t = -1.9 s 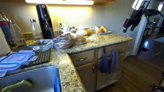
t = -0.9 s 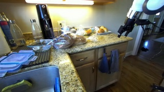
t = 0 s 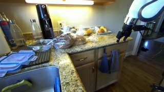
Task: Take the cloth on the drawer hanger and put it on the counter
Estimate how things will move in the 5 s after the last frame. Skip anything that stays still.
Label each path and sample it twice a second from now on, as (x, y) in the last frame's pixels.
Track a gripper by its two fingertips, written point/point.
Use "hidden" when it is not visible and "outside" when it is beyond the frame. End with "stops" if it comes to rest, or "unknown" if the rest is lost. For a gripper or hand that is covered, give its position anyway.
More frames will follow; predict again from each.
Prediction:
gripper: (124, 40)/(118, 42) (122, 43)/(116, 46) (120, 47)/(115, 50) (118, 49)/(113, 52) (117, 50)/(113, 53) (116, 53)/(112, 55) (113, 53)/(109, 56) (111, 56)/(106, 58) (109, 55)/(104, 57) (108, 55)/(104, 58) (108, 56)/(103, 58)

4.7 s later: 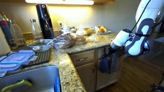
blue cloth pot holder: (104, 64) (104, 64) (104, 64) (104, 64) (104, 64) (105, 65) (107, 65) (108, 66) (109, 64) (110, 63) (112, 61)
gripper: (108, 56)/(104, 58) (107, 55)/(102, 57) (107, 56)/(102, 58) (108, 56)/(103, 59) (107, 57)/(102, 60) (105, 58)/(102, 60) (105, 59)/(103, 60) (106, 59)/(106, 59) (105, 56)/(105, 56) (109, 56)/(108, 56) (111, 53)/(110, 53)

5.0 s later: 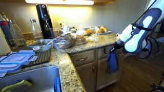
blue cloth pot holder: (112, 61) (114, 56) (114, 50) (114, 45) (113, 40) (111, 37) (108, 37) (107, 38) stops
gripper: (111, 53)/(110, 53) (114, 48)/(113, 48) (114, 42)/(114, 43) (113, 39)/(113, 39) (110, 34)/(110, 34) (108, 30)/(108, 30) (105, 30)/(105, 31) (104, 34)/(103, 34) (105, 34)/(104, 36) (106, 31)/(103, 35) (107, 30)/(104, 33)

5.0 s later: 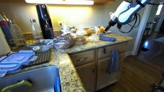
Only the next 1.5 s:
gripper: (107, 30)/(104, 33) (107, 27)/(105, 31) (109, 23)/(107, 27) (110, 23)/(108, 27)

